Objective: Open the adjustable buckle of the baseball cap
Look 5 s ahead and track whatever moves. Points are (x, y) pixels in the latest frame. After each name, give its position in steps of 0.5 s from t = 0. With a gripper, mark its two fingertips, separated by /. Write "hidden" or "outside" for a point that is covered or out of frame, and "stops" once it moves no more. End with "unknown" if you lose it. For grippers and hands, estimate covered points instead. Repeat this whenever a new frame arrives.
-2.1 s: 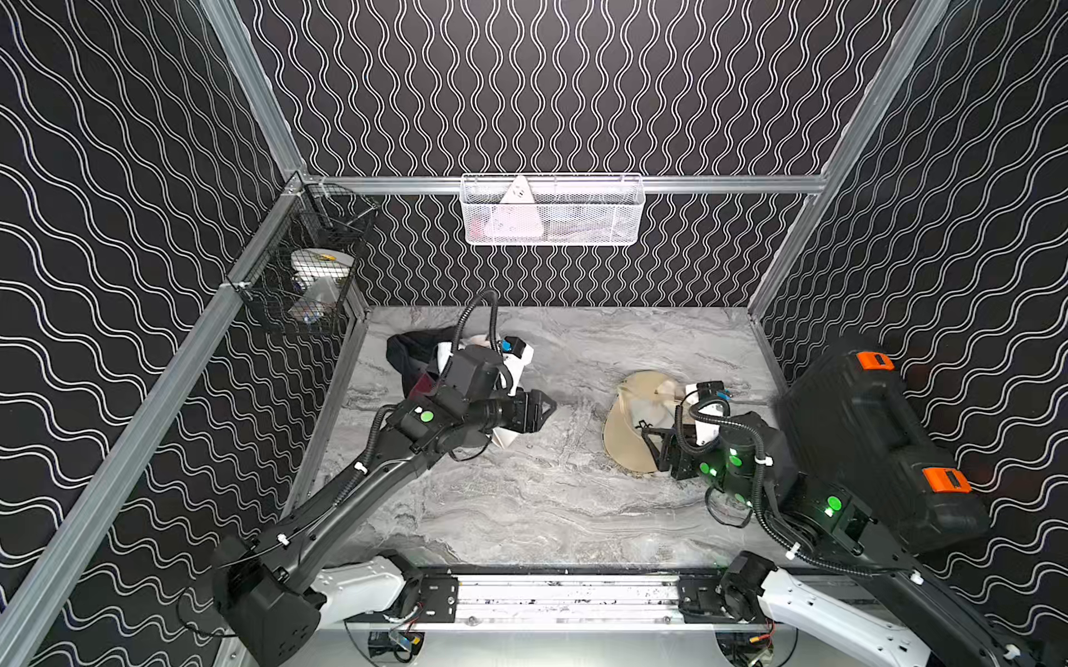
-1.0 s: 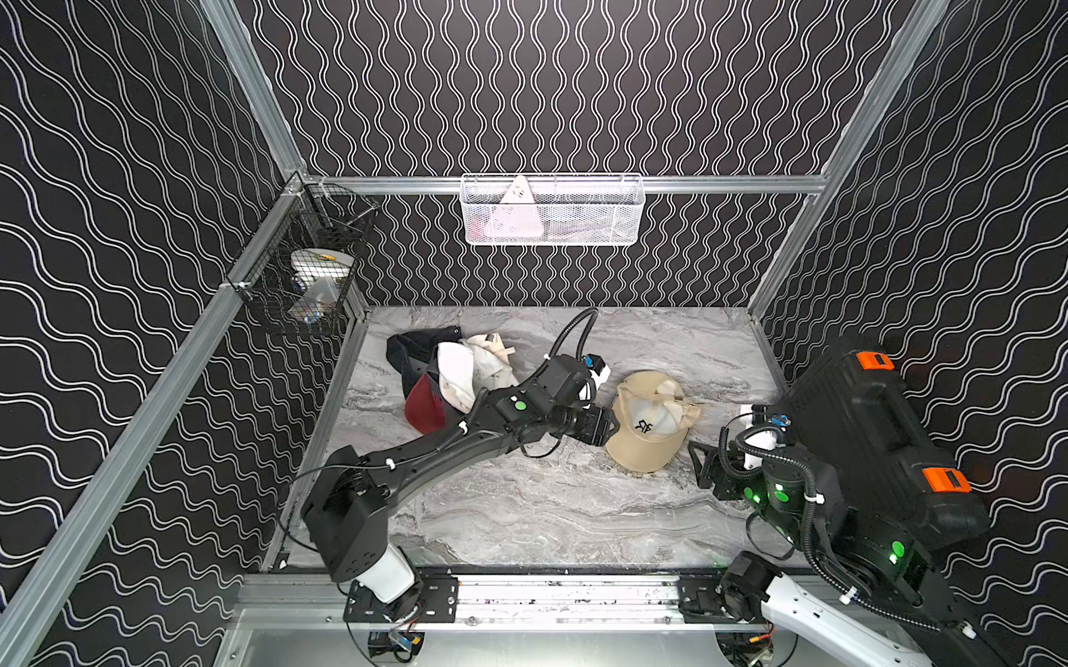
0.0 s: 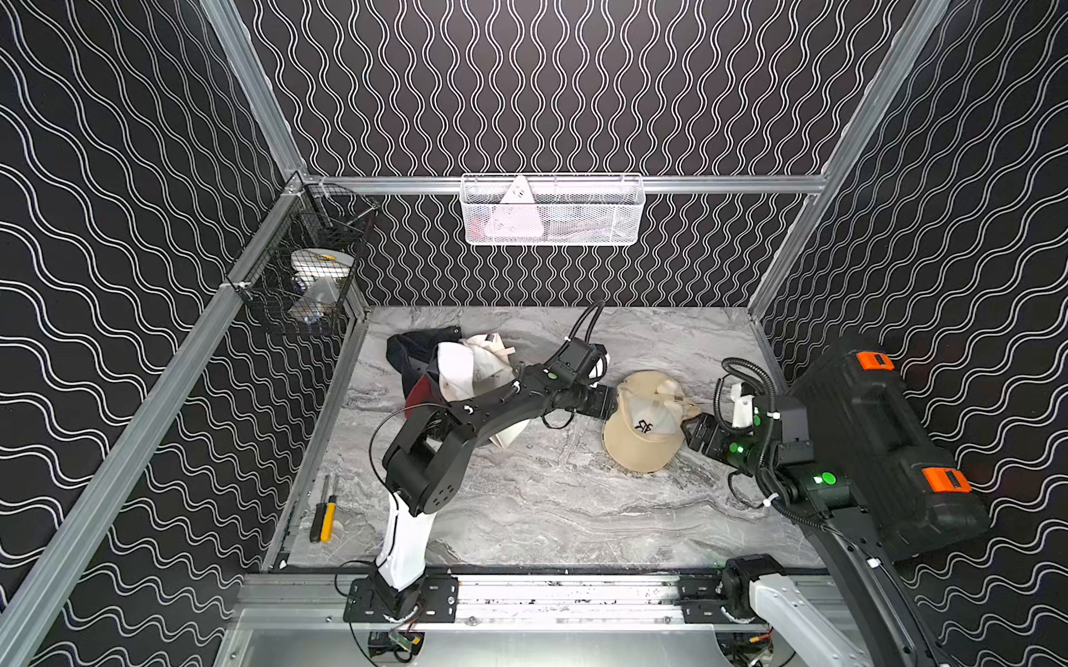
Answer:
tan baseball cap: (646, 422) (646, 422) (646, 422) (644, 415) (638, 408) (632, 401) (627, 396) (619, 390) (612, 387) (610, 393) (610, 401)
robot's left gripper: (594, 402)/(616, 407) (598, 409)/(619, 413) (601, 421)/(619, 425) (612, 420)/(614, 420) (607, 413)/(609, 413) (602, 402)/(604, 403) (595, 400)/(597, 400) (586, 397)/(588, 398) (576, 395)/(578, 396) (566, 405)/(568, 406) (565, 413)/(568, 414)
robot's right gripper: (683, 424)/(715, 437) (682, 416)/(711, 430) (686, 415)/(714, 429) (688, 415)/(716, 430) (688, 417)/(716, 432) (689, 417)/(717, 432) (689, 417)/(717, 432) (686, 418)/(713, 434) (680, 414)/(704, 429) (673, 409)/(691, 423) (666, 406)/(678, 419)

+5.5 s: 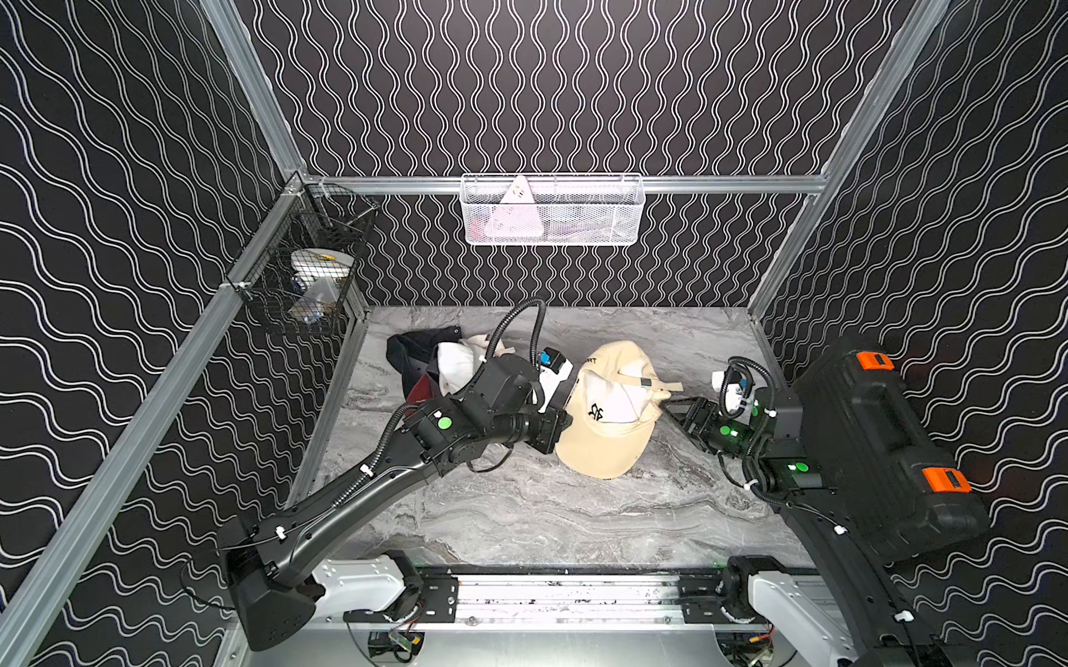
tan baseball cap: (609, 409) (614, 415) (616, 420) (623, 426) (630, 434) (632, 444) (611, 468) (613, 466) (615, 463) (617, 460) (620, 456)
robot's left gripper: (569, 420)/(572, 421) (572, 424)/(574, 426) (575, 429)/(577, 430) (570, 440)/(580, 447) (576, 432)/(592, 445) (612, 383)/(633, 399) (628, 383)/(652, 399) (639, 393)/(654, 403) (643, 399)/(645, 400) (641, 404)/(643, 406) (637, 410)/(638, 411)
robot's right gripper: (661, 404)/(670, 416) (659, 402)/(666, 413) (659, 402)/(662, 405) (667, 397)/(667, 397) (672, 393)/(673, 393) (647, 410)/(648, 410) (630, 423)/(630, 423) (623, 427)/(624, 427) (624, 426)/(624, 426) stops

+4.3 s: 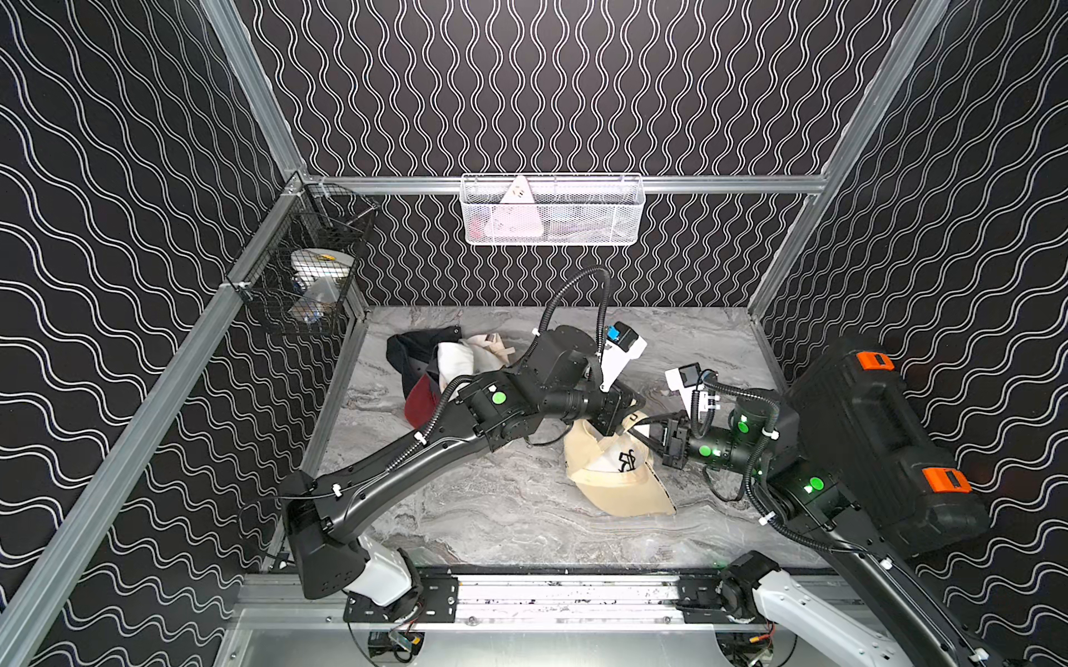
tan baseball cap: (616, 462) (619, 457) (621, 455) (624, 455) (628, 454) (632, 453) (632, 448) (642, 438) (654, 426) stops
robot's left gripper: (643, 402)/(645, 403) (638, 409)/(640, 410) (634, 412)/(636, 414) (634, 416)/(636, 417) (633, 420)/(634, 421) (627, 429)/(629, 431) (616, 432)/(627, 442) (596, 422)/(614, 441) (613, 448)/(633, 473) (629, 433)/(653, 458) (635, 404)/(662, 429)
robot's right gripper: (626, 425)/(626, 424) (628, 421)/(629, 421) (632, 419)/(632, 418) (635, 417)/(635, 417) (637, 417)/(638, 417) (642, 414)/(642, 414) (643, 412)/(644, 412) (666, 389)/(667, 389) (677, 381)/(678, 381) (672, 384)/(673, 384) (667, 387)/(668, 387)

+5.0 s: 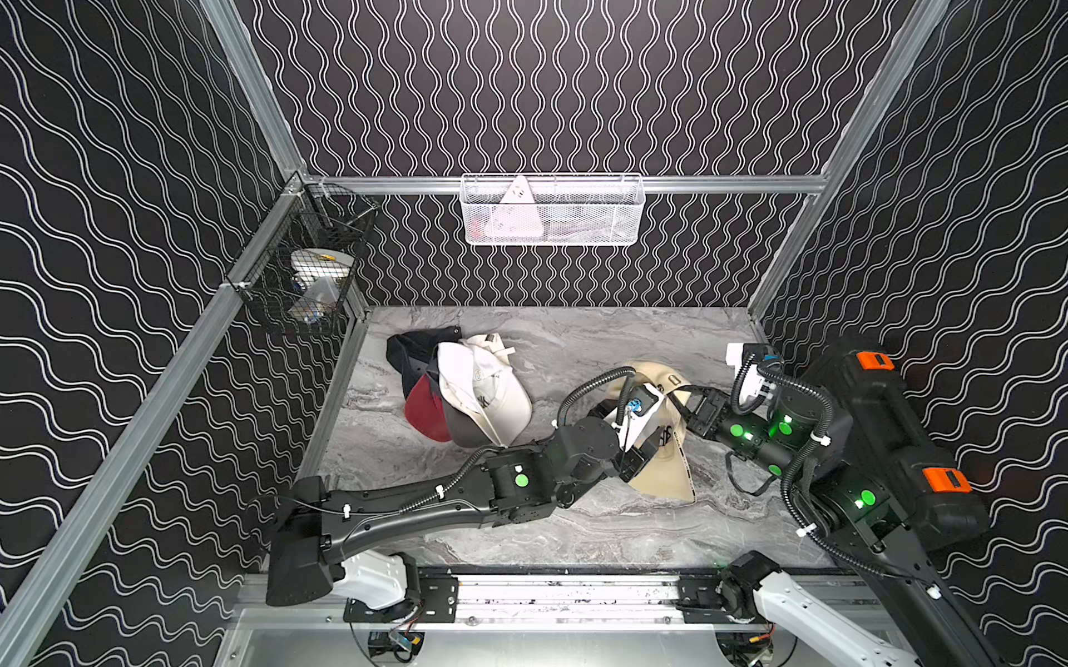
tan baseball cap: (651, 430) (648, 431) (646, 434) (643, 437) (641, 439) (641, 447) (645, 456) (648, 467) (645, 470) (645, 465) (648, 461)
robot's left gripper: (635, 404)/(662, 429) (633, 396)/(660, 419) (633, 395)/(655, 414) (640, 399)/(650, 407) (647, 401)/(649, 403) (648, 405)/(649, 406) (653, 415)/(654, 416) (655, 424)/(656, 426) (659, 432)/(660, 434) (655, 439)/(656, 440) (653, 442)/(654, 444)
robot's right gripper: (667, 387)/(668, 387) (662, 390)/(663, 390) (663, 391)/(664, 391) (662, 394)/(663, 395) (662, 398)/(662, 398) (658, 409)/(666, 408) (658, 417)/(669, 413) stops

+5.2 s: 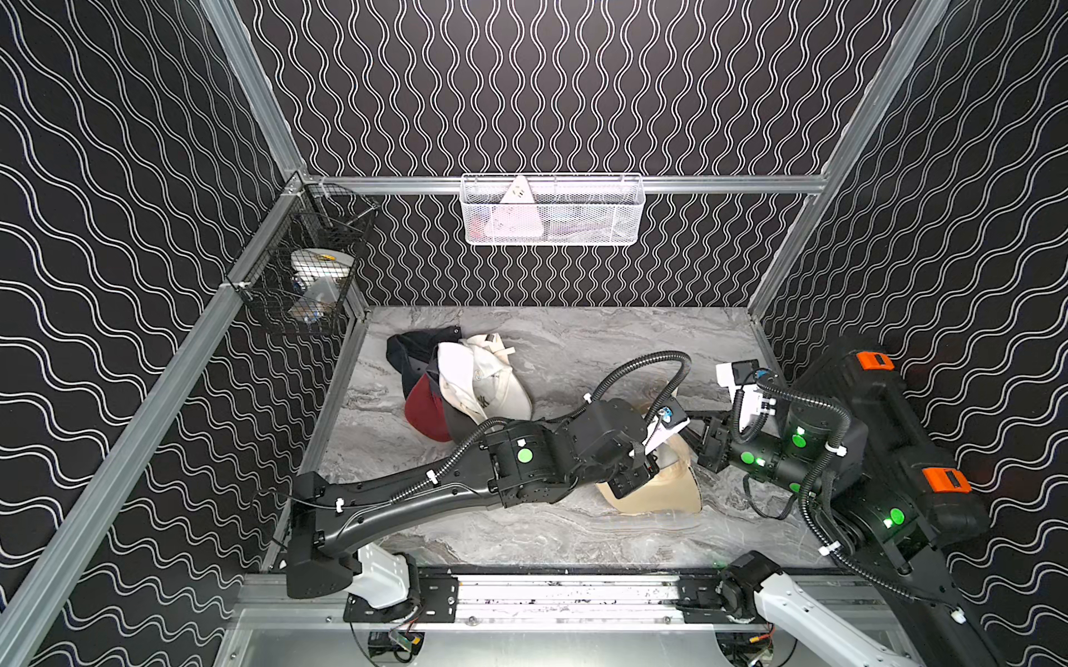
tan baseball cap: (649, 460) (651, 459) (654, 456) (658, 455) (661, 454) (664, 455) (662, 458) (658, 467) (649, 476) (637, 482) (632, 469)
robot's left gripper: (652, 446)/(653, 447) (650, 449)/(651, 451) (648, 452)/(649, 454) (647, 454)/(648, 455) (645, 456)/(647, 457) (642, 456)/(643, 458) (638, 455)/(639, 457) (640, 447)/(641, 448) (643, 434)/(644, 435) (649, 417)/(650, 418) (650, 407)/(651, 409)
robot's right gripper: (667, 416)/(668, 415) (672, 414)/(673, 413) (679, 412)/(681, 412) (684, 411)/(686, 411) (688, 410)/(689, 410) (692, 409)/(694, 409) (694, 410)/(695, 410) (690, 418)/(691, 418) (684, 429)/(686, 429) (676, 441)/(677, 441) (672, 445)/(678, 445)

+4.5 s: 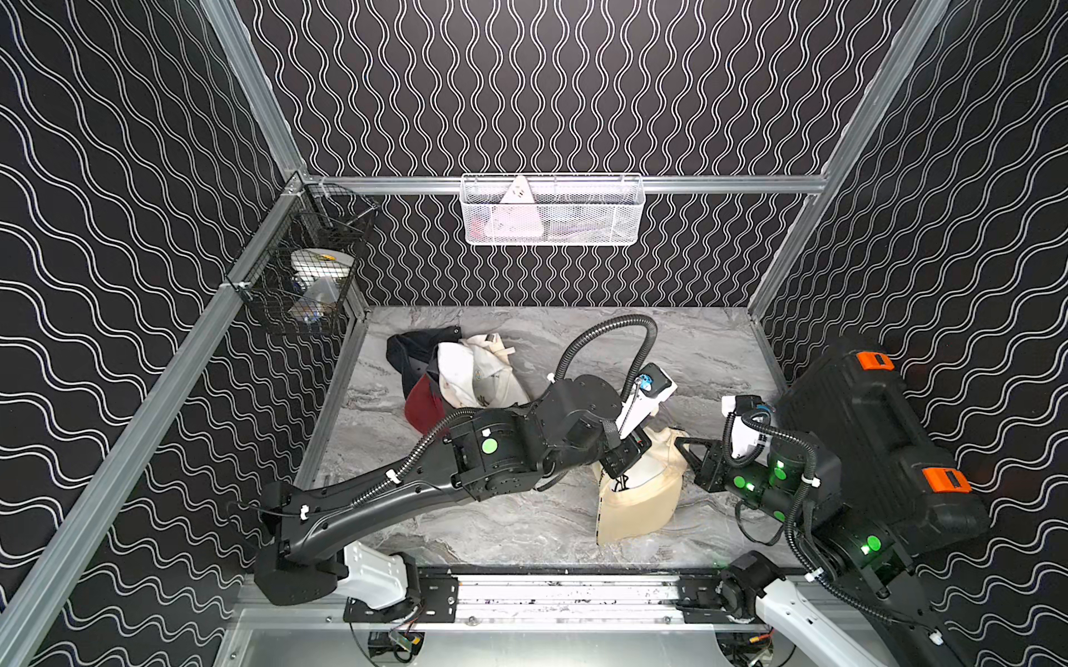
tan baseball cap: (637, 482) (632, 469) (624, 453) (610, 432) (595, 415) (573, 399) (544, 385) (509, 385) (508, 393) (508, 400) (507, 402)
robot's left gripper: (649, 417)/(650, 418) (650, 407)/(651, 409) (647, 395)/(649, 396) (630, 369)/(631, 370) (609, 349)/(611, 350) (586, 330)/(587, 331) (543, 314)/(545, 315) (491, 312)/(493, 312) (470, 326)/(471, 326) (459, 334)/(461, 334) (446, 342)/(466, 341)

